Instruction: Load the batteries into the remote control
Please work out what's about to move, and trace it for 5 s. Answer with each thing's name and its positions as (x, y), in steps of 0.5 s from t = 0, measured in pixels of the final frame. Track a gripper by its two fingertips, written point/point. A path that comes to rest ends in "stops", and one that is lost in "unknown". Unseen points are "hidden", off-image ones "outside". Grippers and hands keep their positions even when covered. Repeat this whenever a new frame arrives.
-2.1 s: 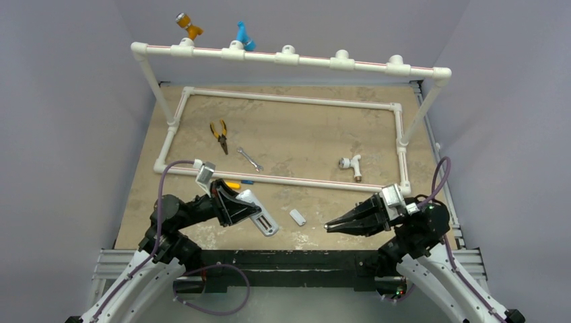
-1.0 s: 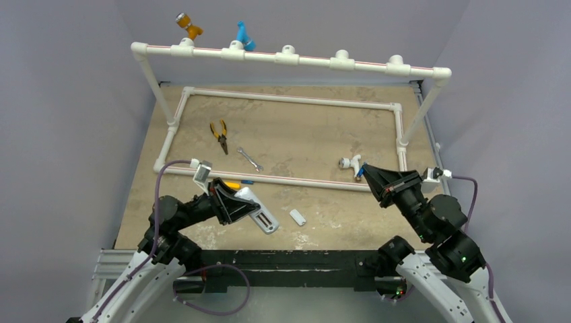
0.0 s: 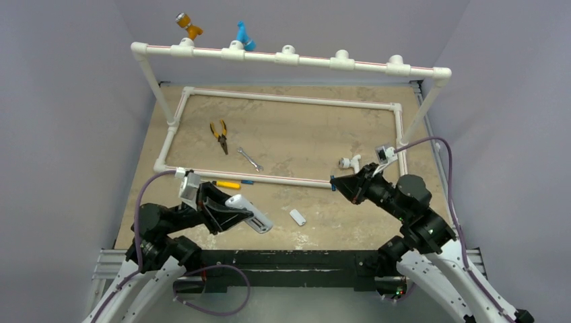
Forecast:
white remote control: (249, 214) (253, 213) (257, 211) (264, 211) (272, 211) (279, 209) stops
robot's left gripper: (252, 207)/(252, 211) (252, 208)/(253, 213) (258, 205)/(258, 209) (263, 191)/(263, 192) (269, 199)/(270, 199) (279, 200)/(279, 199) stops
robot's right gripper: (332, 179)/(332, 179) (331, 189)/(332, 188) (332, 190)/(332, 190) (326, 190)/(326, 189) (300, 192)/(301, 191) (293, 204)/(293, 203) (285, 210)/(285, 210) (283, 211)/(284, 211) (282, 212)/(283, 211) (281, 211)/(284, 209) (279, 209)/(282, 206)

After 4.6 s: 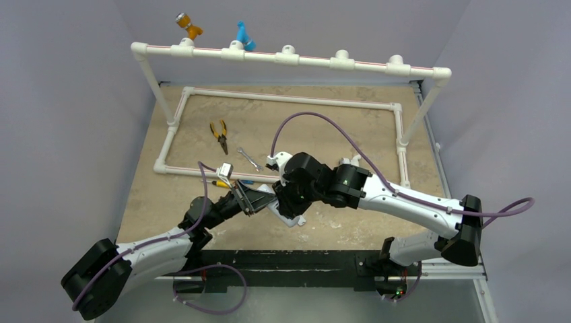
robot's right gripper: (281, 211)/(283, 208) (279, 209)/(282, 205) (291, 201)/(293, 196) (304, 222)/(303, 214) (291, 230)/(289, 225) (294, 221)/(290, 213) (293, 225)/(287, 214) (290, 221)/(286, 214) stops

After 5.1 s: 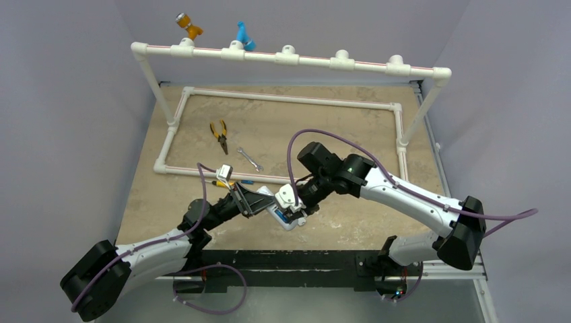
white remote control: (277, 208) (276, 206) (275, 205) (273, 203) (273, 203) (273, 206) (268, 206) stops
blue battery: (281, 216) (279, 214) (278, 213) (277, 212) (277, 211) (277, 214) (273, 212) (269, 211) (269, 211) hidden hidden
robot's left gripper: (277, 199)/(277, 198) (276, 197)/(276, 196) (275, 195)/(275, 194) (273, 194)/(273, 193) (273, 196)/(274, 195) (274, 197)/(274, 196) (267, 195)/(267, 194) (263, 197)/(265, 196) stops
robot's right gripper: (286, 220)/(284, 217) (283, 218)/(282, 215) (283, 216)/(282, 213) (281, 213)/(281, 211) (275, 206)/(275, 205) (277, 195)/(277, 185) (274, 203)/(289, 180) (265, 214)/(284, 193) (264, 217)/(278, 199) (267, 217)/(273, 208) (269, 217)/(275, 208)

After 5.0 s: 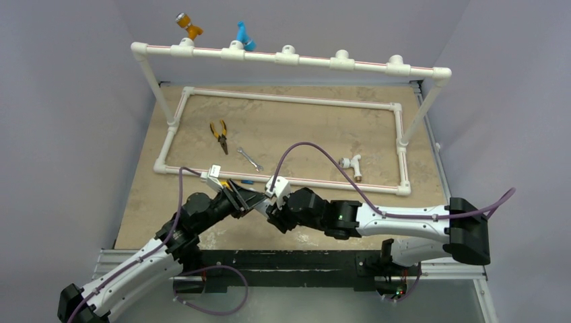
white remote control: (265, 206) (267, 207) (268, 207) (269, 206) (253, 202) (226, 196) (207, 199) (206, 201) stops
blue battery: hidden hidden hidden hidden hidden (236, 201) (219, 205) (218, 207) (218, 209) stops
robot's left gripper: (264, 199)/(267, 195) (267, 199)/(269, 197) (269, 201)/(271, 198) (269, 200)/(271, 198) (263, 199)/(264, 198) (225, 189)/(227, 188) (204, 193)/(206, 192) (205, 194)/(207, 194) (206, 196)/(207, 196) stops
robot's right gripper: (269, 217)/(276, 208) (272, 218)/(278, 208) (273, 217)/(279, 208) (273, 217)/(279, 207) (272, 210)/(283, 194) (276, 188)/(289, 175) (253, 190)/(265, 186) (243, 185)/(256, 185) (242, 184)/(256, 185) (241, 181)/(255, 181) (240, 181)/(253, 181)

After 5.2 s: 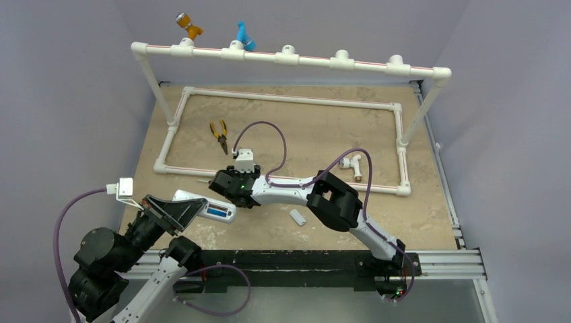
robot's right gripper: (240, 180)/(254, 180) (244, 180)/(253, 180) (252, 181)/(259, 181) (250, 182)/(265, 182) (233, 179)/(250, 180) (237, 178)/(250, 179) (244, 176)/(254, 178) (264, 182)/(273, 183) (273, 202)/(283, 202) (272, 213)/(291, 212) (273, 215)/(285, 200)

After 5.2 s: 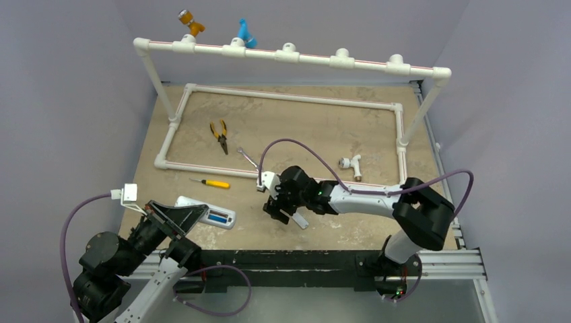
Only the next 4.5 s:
white remote control: (205, 212) (205, 212) (204, 212) (205, 212) (212, 213) (229, 216) (231, 216) (230, 217) (230, 218) (245, 210)
blue battery: (217, 219) (216, 219) (216, 219) (217, 218) (223, 219) (238, 224) (240, 226) (240, 226) (239, 227) (252, 218)
blue battery: hidden hidden hidden (280, 203) (288, 206) (298, 221) (300, 217) (302, 210) (304, 202) (286, 209)
robot's left gripper: (205, 205)/(206, 205) (204, 206)/(206, 205) (204, 205)/(205, 205) (203, 205)/(205, 205) (210, 206)/(212, 206) (231, 209)/(231, 211) (240, 211)/(240, 215) (241, 216)/(240, 221) (230, 218)/(230, 224) (248, 203)/(249, 204)
robot's right gripper: (272, 215)/(278, 198) (274, 210)/(277, 195) (278, 205)/(280, 199) (284, 209)/(284, 209) (291, 205)/(291, 205) (300, 223)/(300, 223) (300, 213)/(300, 213) (305, 205)/(305, 205) (305, 206)/(305, 206) (286, 214)/(286, 214)

